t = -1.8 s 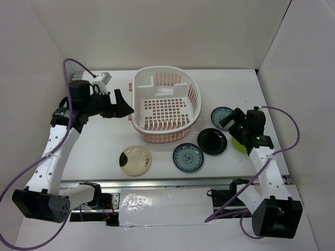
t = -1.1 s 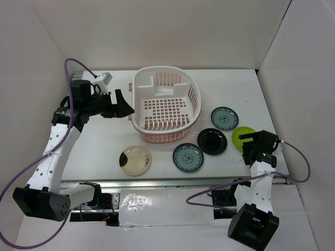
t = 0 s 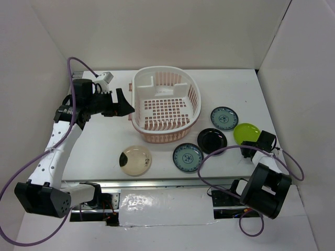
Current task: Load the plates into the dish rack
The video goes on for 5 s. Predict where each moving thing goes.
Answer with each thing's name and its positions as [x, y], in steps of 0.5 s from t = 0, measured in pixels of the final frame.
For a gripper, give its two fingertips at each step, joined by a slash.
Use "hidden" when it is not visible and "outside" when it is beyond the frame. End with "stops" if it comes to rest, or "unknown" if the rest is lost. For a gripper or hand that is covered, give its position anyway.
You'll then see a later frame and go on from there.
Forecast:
lime green plate: [248, 135] [247, 135] [252, 122] [234, 90] [196, 83] [168, 95] [164, 103] [163, 110] [167, 113] [182, 108] [182, 112]
robot's left gripper: [120, 109]/[134, 109] [120, 109]/[134, 109] [121, 110]/[134, 110] [116, 105]/[131, 104] [107, 102]/[124, 98] [106, 104]/[122, 99] stops
robot's right gripper: [242, 145]/[242, 148] [245, 147]/[245, 147] [251, 141]/[251, 141] [244, 103]/[244, 103] [200, 90]/[200, 90] [178, 99]/[178, 99] [173, 108]/[173, 108] [171, 113]/[171, 113] [173, 118]/[173, 118] [192, 112]/[192, 112] [193, 115]/[193, 115]

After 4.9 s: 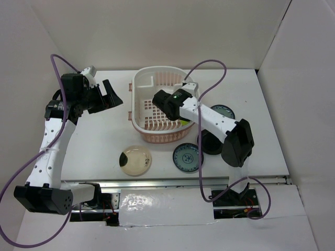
blue patterned plate: [221, 116] [221, 116] [221, 116] [221, 116] [221, 116] [221, 116] [221, 116] [222, 115] [228, 109] [227, 95] [203, 82]
robot's right gripper: [193, 115]/[193, 115] [191, 118]/[191, 118] [186, 119]/[186, 119] [180, 121]/[187, 122] [173, 110]/[189, 111] [213, 105]/[229, 115] [225, 125]/[231, 135] [226, 123]/[231, 130] [230, 121]/[230, 121] [242, 110]/[242, 110] [218, 85]/[218, 85]

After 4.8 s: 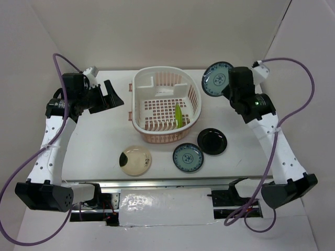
blue patterned plate: [218, 79] [183, 86] [167, 95] [159, 103] [159, 112] [157, 115] [160, 116] [160, 117] [159, 118] stops
robot's right gripper: [230, 89]/[230, 89] [194, 87]/[194, 87] [180, 95]/[180, 95] [172, 104]/[172, 104] [168, 110]/[168, 110] [165, 113]/[165, 113] [169, 115]/[169, 115] [169, 116]/[169, 116] [165, 117]/[165, 117] [162, 118]/[162, 118] [159, 120]/[160, 120]

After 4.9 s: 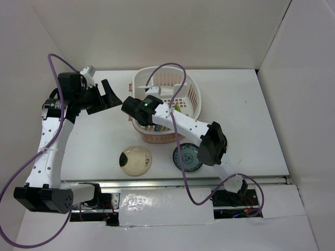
black plate: [212, 141] [212, 141] [212, 141] [212, 141] [213, 140] [220, 133] [221, 109] [178, 92] [170, 96] [168, 107] [167, 113]
robot's left gripper: [105, 107]/[121, 102] [105, 107]/[121, 102] [108, 113]/[123, 108] [109, 115]/[124, 108] [110, 113]/[125, 107] [110, 113]/[125, 107] [108, 112]/[123, 106] [103, 111]/[119, 104] stops
robot's right gripper: [161, 119]/[161, 119] [152, 123]/[161, 123] [155, 102]/[171, 103] [217, 141]/[229, 153] [213, 143]/[218, 153] [222, 146]/[222, 146] [242, 114]/[242, 114] [190, 91]/[190, 91] [181, 97]/[181, 97] [179, 108]/[179, 108] [177, 113]/[177, 113]

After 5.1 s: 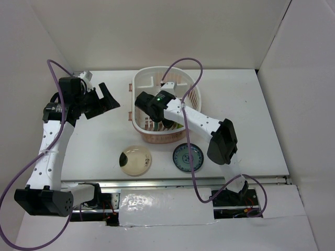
black plate: [167, 113] [165, 115] [164, 116] [162, 117] [160, 117] stops
blue patterned plate: [188, 157] [188, 157] [188, 157] [188, 157] [188, 157] [188, 157] [188, 157] [188, 157] [188, 157] [189, 156] [201, 151]
robot's right gripper: [176, 113]/[176, 113] [174, 115]/[174, 115] [172, 116]/[172, 116] [169, 117]/[169, 117] [164, 120]/[167, 120] [160, 120]/[170, 121] [162, 112]/[173, 113] [200, 129]/[215, 135] [195, 161]/[206, 168] [200, 161]/[200, 161] [212, 158]/[212, 158]

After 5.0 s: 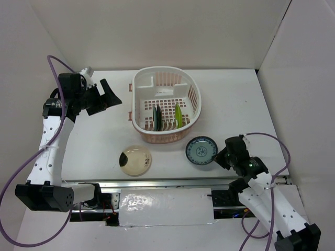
blue patterned plate: [202, 151] [217, 140] [208, 87] [175, 91] [172, 101] [170, 109] [169, 114] [168, 116] [165, 117] stops
robot's left gripper: [106, 108]/[121, 101] [106, 108]/[121, 101] [104, 108]/[120, 101] [99, 107]/[115, 100] [99, 107]/[114, 100] [98, 107]/[114, 100] [98, 107]/[114, 100] [99, 107]/[115, 100] stops
robot's right gripper: [213, 158]/[213, 158] [228, 149]/[228, 149] [225, 98]/[225, 98] [186, 90]/[186, 90] [185, 102]/[185, 102] [180, 109]/[180, 109] [178, 113]/[178, 113] [177, 114]/[177, 114] [171, 115]/[171, 115] [169, 118]/[171, 117] [167, 118]/[173, 117]

